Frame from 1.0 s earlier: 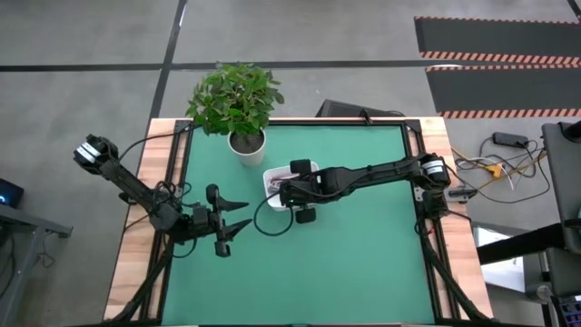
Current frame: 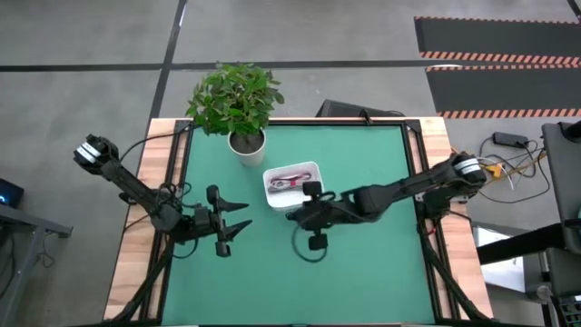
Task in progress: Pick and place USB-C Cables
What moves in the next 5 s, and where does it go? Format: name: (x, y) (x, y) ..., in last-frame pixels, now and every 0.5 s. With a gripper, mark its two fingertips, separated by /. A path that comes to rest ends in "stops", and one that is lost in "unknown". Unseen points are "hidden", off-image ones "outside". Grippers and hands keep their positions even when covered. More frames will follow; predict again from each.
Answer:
black coiled USB-C cable: (291, 216) (298, 225) (302, 236) (303, 235) (303, 233) (303, 227) (302, 214) (302, 201) (302, 191) (302, 182) (301, 186)
robot's left gripper: (249, 206)/(252, 220) (261, 215)/(264, 228) (283, 223)/(287, 236) (294, 223)/(299, 236) (302, 226)/(306, 239) (305, 224)/(308, 231) (304, 224)/(305, 227) (293, 206)/(293, 208) (297, 186)/(298, 188) (295, 184)/(296, 185) (294, 181)/(296, 187)
robot's right gripper: (293, 217)/(293, 215) (294, 226)/(294, 223) (301, 236)/(300, 233) (301, 235)/(301, 232) (301, 234)/(300, 231) (300, 232)/(300, 229) (303, 230)/(301, 219) (328, 207)/(328, 194) (336, 200)/(337, 188) stops

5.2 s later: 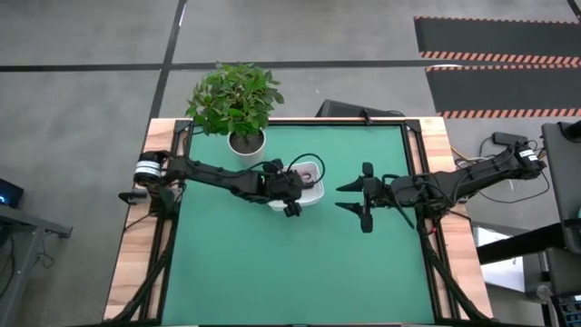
robot's left gripper: (293, 181)/(296, 187) (284, 230)/(284, 238) (252, 214)/(252, 214) (232, 192)/(232, 192) (228, 196)/(228, 196) stops
robot's right gripper: (335, 203)/(336, 191) (340, 217)/(339, 204) (353, 203)/(353, 191) (360, 193)/(360, 189) (364, 196)/(364, 196) (374, 194)/(374, 194) (376, 207)/(376, 207) (369, 183)/(369, 183) stops

